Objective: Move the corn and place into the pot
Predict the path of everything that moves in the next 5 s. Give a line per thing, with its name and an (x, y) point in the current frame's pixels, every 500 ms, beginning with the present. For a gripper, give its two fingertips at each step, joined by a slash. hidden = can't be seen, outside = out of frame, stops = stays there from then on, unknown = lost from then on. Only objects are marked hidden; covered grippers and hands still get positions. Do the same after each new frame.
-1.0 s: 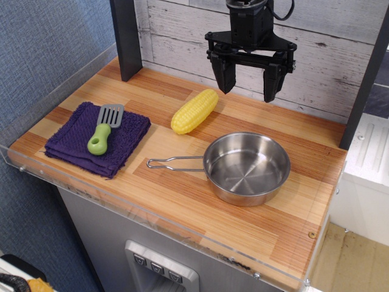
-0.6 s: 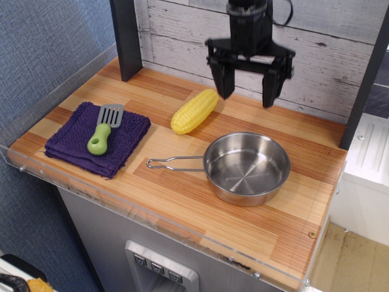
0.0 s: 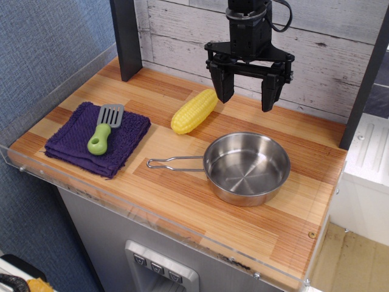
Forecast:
yellow corn cob: (194, 111) (194, 111) (194, 111) (194, 111) (194, 111) (197, 113) (207, 116) (206, 115) (204, 114) (201, 103) (198, 91)
black robot gripper: (224, 102)/(266, 111) (199, 73)/(238, 79) (174, 73)/(210, 77) (181, 96)/(216, 102) (179, 106)/(214, 113) (181, 111)/(215, 117) (190, 123)/(224, 131) (192, 119)/(222, 126) (193, 117)/(219, 123) (190, 105)/(218, 111) (186, 93)/(217, 100)

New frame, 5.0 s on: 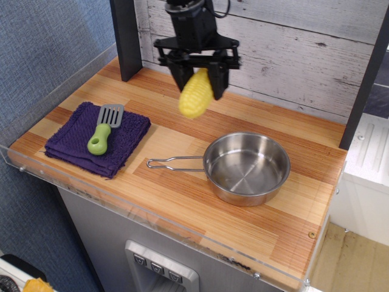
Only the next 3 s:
yellow corn cob: (198, 91) (244, 132) (269, 150) (248, 164) (224, 173) stops
steel pot with wire handle: (244, 168) (245, 164) (246, 143) (227, 159) (212, 179) stops
black robot gripper: (186, 93)/(217, 100) (232, 133)/(264, 142) (251, 153)/(286, 162) (235, 161)/(269, 172) (218, 145)/(257, 153) (211, 109)/(255, 117) (205, 74)/(253, 81)

